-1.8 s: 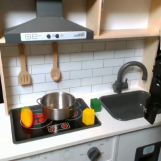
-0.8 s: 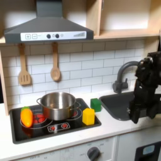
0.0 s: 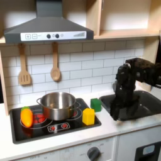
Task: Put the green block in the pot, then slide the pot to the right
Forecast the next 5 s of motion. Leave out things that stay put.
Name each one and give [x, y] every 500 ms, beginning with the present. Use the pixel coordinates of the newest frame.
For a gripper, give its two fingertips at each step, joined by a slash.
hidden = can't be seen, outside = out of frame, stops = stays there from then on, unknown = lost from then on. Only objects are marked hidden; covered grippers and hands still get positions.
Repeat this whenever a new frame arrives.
gripper: [114, 118]/[126, 114] [105, 111]/[117, 108] [96, 108]/[108, 105] [92, 107]/[103, 103] [93, 105]/[104, 101] [93, 105]/[103, 101] [92, 103]/[102, 100] [89, 103]/[100, 99] [89, 104]/[99, 100] [89, 104]/[98, 101] [92, 105]/[97, 103]

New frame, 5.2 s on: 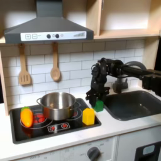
green block: [98, 106] [98, 104] [94, 97] [88, 91] [81, 89] [72, 92] [66, 97] [63, 103] [63, 108] [62, 109] [61, 108]
gripper: [92, 105]/[97, 103] [91, 103]/[97, 101] [88, 95]/[93, 93] [81, 90]/[87, 87] [74, 87]/[79, 84] [64, 91]/[69, 88] [57, 95]/[62, 93] [55, 103]/[60, 100] [56, 108]/[61, 106] [52, 107]/[62, 102] [53, 107]/[62, 101]

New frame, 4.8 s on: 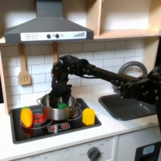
gripper: [52, 107]/[61, 102] [55, 100]/[65, 94] [62, 92]/[72, 86] [86, 95]/[97, 89] [101, 104]/[114, 99] [110, 116]/[124, 111] [121, 124]/[135, 119] [122, 124]/[136, 119] [122, 124]/[136, 119] [122, 124]/[136, 119] [119, 125]/[134, 121]

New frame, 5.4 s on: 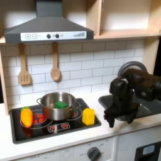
gripper: [111, 124]/[126, 120] [96, 109]/[110, 105] [85, 97]/[99, 93] [81, 88]/[94, 84] [80, 86]/[94, 83] [78, 87]/[92, 83] [71, 83]/[85, 79] [67, 73]/[81, 70] [63, 63]/[71, 61] [63, 57]/[63, 57] [62, 49]/[62, 49]

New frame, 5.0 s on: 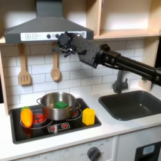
gripper: [62, 49]/[62, 49] [58, 45]/[58, 45] [56, 44]/[56, 44] [56, 44]/[56, 44] [58, 48]/[58, 48] [61, 55]/[61, 55] [62, 52]/[62, 52] [61, 43]/[61, 43] [60, 37]/[60, 37] [60, 35]/[60, 35] [58, 35]/[58, 35]

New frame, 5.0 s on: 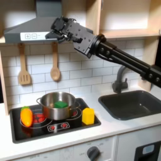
gripper: [58, 35]/[58, 35] [60, 38]/[60, 38] [62, 48]/[62, 48] [66, 62]/[66, 62] [72, 71]/[72, 71] [79, 76]/[79, 76] [76, 81]/[83, 80] [71, 82]/[87, 80] [71, 81]/[87, 80] [73, 84]/[89, 82] [86, 93]/[102, 91]

